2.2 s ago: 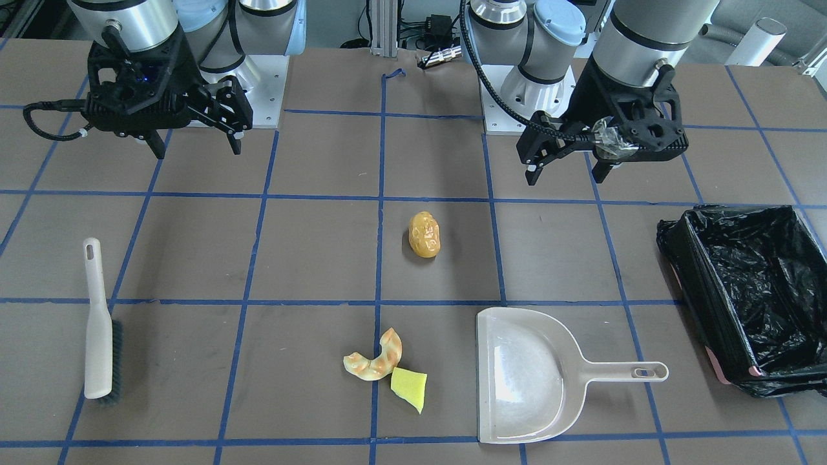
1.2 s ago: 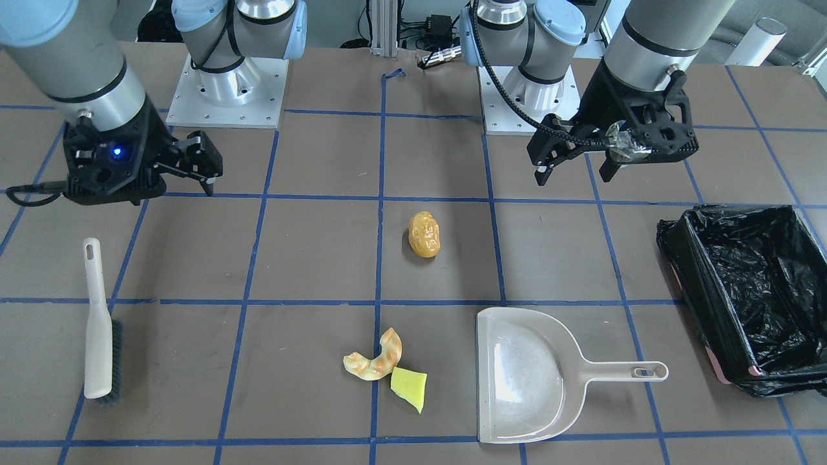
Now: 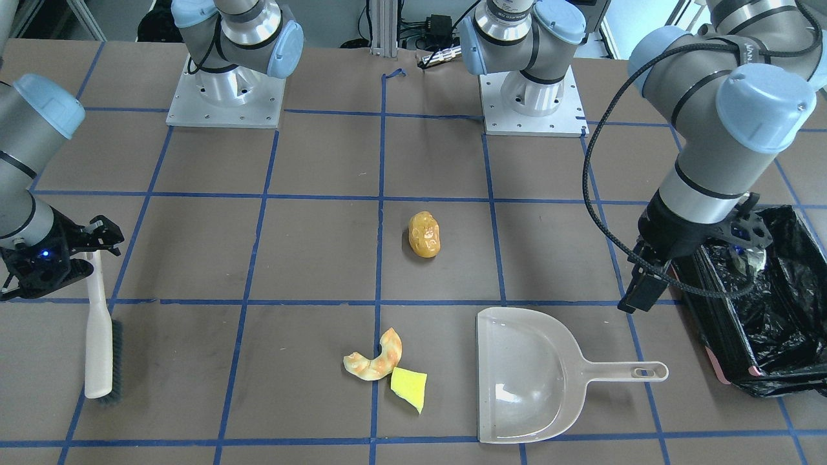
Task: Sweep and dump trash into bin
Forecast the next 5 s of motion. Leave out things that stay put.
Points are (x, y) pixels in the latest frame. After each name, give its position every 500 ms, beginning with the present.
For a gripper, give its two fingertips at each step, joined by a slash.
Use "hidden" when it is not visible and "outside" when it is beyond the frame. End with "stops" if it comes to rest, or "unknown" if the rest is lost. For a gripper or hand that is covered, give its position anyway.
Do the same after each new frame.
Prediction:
white hand brush: (99, 327) (99, 327) (107, 326) (116, 324) (160, 328) (227, 329) (308, 326) (368, 329) (409, 341) (453, 348) (490, 349)
curved croissant: (376, 358) (376, 358) (376, 358) (376, 358) (376, 358) (376, 358) (381, 357) (400, 355) (436, 353) (484, 353) (538, 355)
yellow sponge piece: (410, 389) (410, 389) (410, 389) (410, 389) (410, 389) (410, 389) (412, 389) (423, 389) (448, 391) (483, 396) (526, 405)
robot's left gripper: (632, 264)/(622, 308) (634, 292)/(637, 342) (625, 319)/(632, 370) (622, 346)/(628, 398) (617, 356)/(622, 407) (614, 360)/(619, 401) (620, 370)/(623, 388) (620, 367)/(624, 385) (616, 366)/(619, 384) stops
robot's right gripper: (117, 253)/(69, 274) (117, 255)/(76, 275) (110, 259)/(84, 271) (101, 260)/(86, 267) (135, 257)/(119, 260) (238, 257)/(223, 257) (329, 253)/(315, 251) (387, 258)/(373, 256) (423, 267)/(409, 265) (465, 272)/(452, 271) (501, 272)/(487, 271)

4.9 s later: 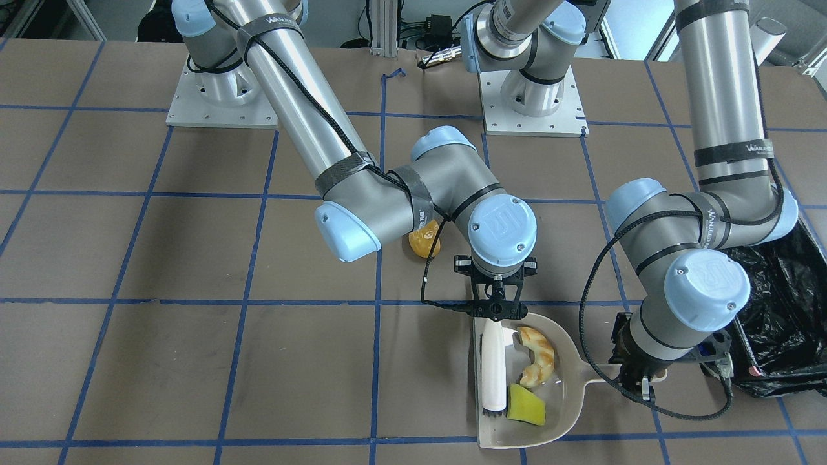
white hand brush: (494, 350) (463, 344) (404, 290) (360, 237) (370, 203) (375, 193) (382, 194) (390, 199) (406, 208) (428, 225) (442, 243)
white dustpan: (548, 377) (548, 374) (549, 347) (547, 316) (535, 277) (535, 273) (534, 276) (532, 281) (530, 285) stops
golden-brown potato: (424, 235) (424, 235) (424, 235) (424, 235) (424, 235) (424, 235) (424, 235) (424, 235) (431, 237) (451, 247) (475, 262)
curved croissant: (538, 355) (540, 353) (542, 328) (539, 298) (526, 261) (528, 257) (527, 260) (524, 265) stops
yellow sponge piece: (526, 406) (526, 402) (527, 375) (525, 343) (514, 304) (517, 299) (517, 301) (515, 307) (513, 311) stops
robot's left gripper: (613, 366)/(616, 385) (615, 364)/(618, 383) (615, 354)/(618, 372) (615, 308)/(617, 325) (597, 264)/(599, 280) (596, 257)/(599, 273) (594, 259)/(597, 275) (593, 265)/(596, 281) (589, 270)/(592, 285) stops
robot's right gripper: (499, 272)/(485, 272) (476, 266)/(462, 266) (402, 230)/(388, 229) (367, 170)/(353, 169) (378, 147)/(366, 146) (387, 141)/(375, 139) (391, 140)/(379, 137) (407, 150)/(396, 147) (422, 159)/(411, 156) (443, 172)/(432, 169) (480, 196)/(468, 193)

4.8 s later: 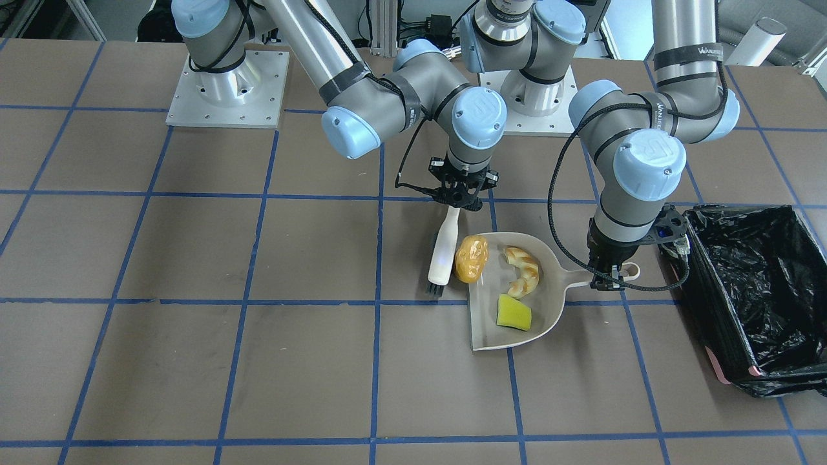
white hand brush: (447, 240) (433, 248) (419, 256) (405, 265) (278, 283) (148, 302) (99, 325) (84, 340) (88, 340) stops
white dustpan: (530, 287) (529, 288) (528, 289) (527, 291) (549, 288) (571, 285) (647, 264) (721, 250) (772, 254) (824, 258) (826, 273)
golden-brown potato: (472, 258) (480, 267) (488, 276) (496, 285) (520, 282) (544, 278) (619, 256) (694, 242) (748, 245) (803, 249) (764, 249)
curved croissant: (522, 271) (522, 273) (523, 274) (523, 275) (545, 272) (566, 269) (642, 250) (717, 238) (770, 243) (823, 248) (812, 254)
yellow sponge piece: (513, 313) (514, 315) (516, 317) (517, 319) (540, 320) (565, 320) (638, 298) (711, 282) (764, 285) (816, 287) (783, 292)
robot's left gripper: (590, 272)/(594, 287) (591, 272)/(594, 287) (591, 273)/(594, 288) (588, 274)/(591, 289) (582, 272)/(586, 288) (632, 275)/(637, 293) (724, 261)/(729, 279) (808, 244)/(814, 260) outside outside outside
robot's right gripper: (465, 187)/(453, 184) (491, 203)/(479, 201) (484, 203)/(471, 201) (420, 196)/(406, 194) (295, 199)/(279, 198) (163, 226)/(147, 226) (113, 263)/(97, 263) (111, 275)/(95, 275) (112, 276)/(97, 277) stops

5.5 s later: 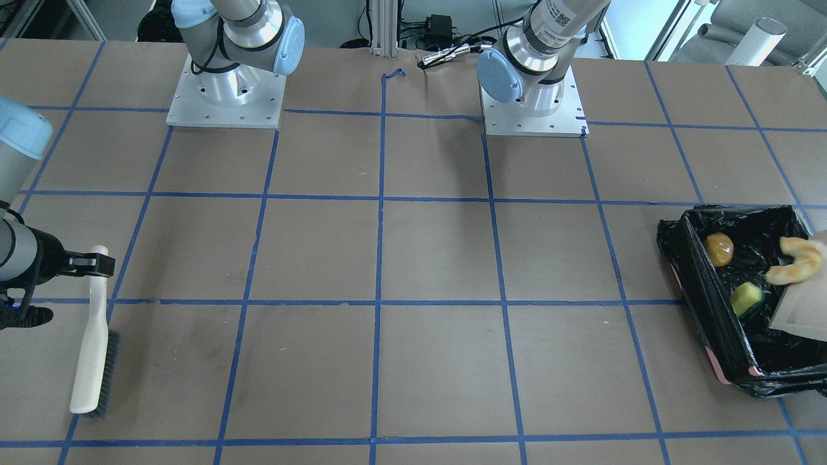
white dustpan: (826, 289) (826, 287) (826, 287) (772, 287) (704, 288) (643, 299) (600, 331) (557, 364) (548, 371) stops
curved croissant: (796, 261) (733, 275) (726, 276) (726, 276) (726, 276) (726, 276) hidden hidden hidden hidden hidden
yellow sponge piece: (746, 298) (736, 316) (735, 318) (735, 318) (735, 318) (735, 318) hidden hidden hidden hidden hidden
robot's left gripper: outside outside outside outside outside (722, 294)/(727, 313) (657, 321)/(662, 340) (625, 354)/(629, 373) (615, 364)/(619, 382) stops
robot's right gripper: (107, 272)/(63, 271) (110, 235)/(42, 232) (184, 189)/(114, 184) (225, 145)/(155, 138) (229, 127)/(161, 121) (230, 131)/(162, 125) (234, 140)/(165, 137) stops

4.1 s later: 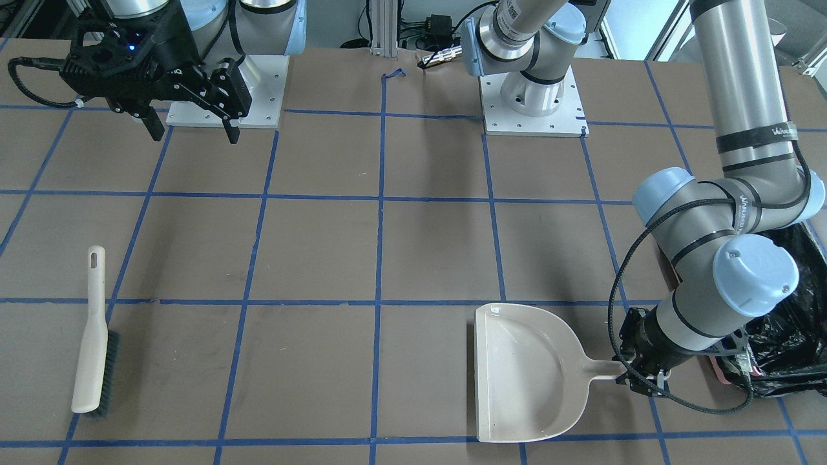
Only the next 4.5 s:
robot's left gripper: (616, 364)/(619, 382) (615, 367)/(617, 385) (615, 369)/(618, 387) (616, 370)/(619, 388) (617, 362)/(622, 395) (636, 341)/(641, 380) (696, 301)/(689, 339) (710, 260)/(684, 293) (638, 219)/(583, 235) (608, 173)/(546, 179)

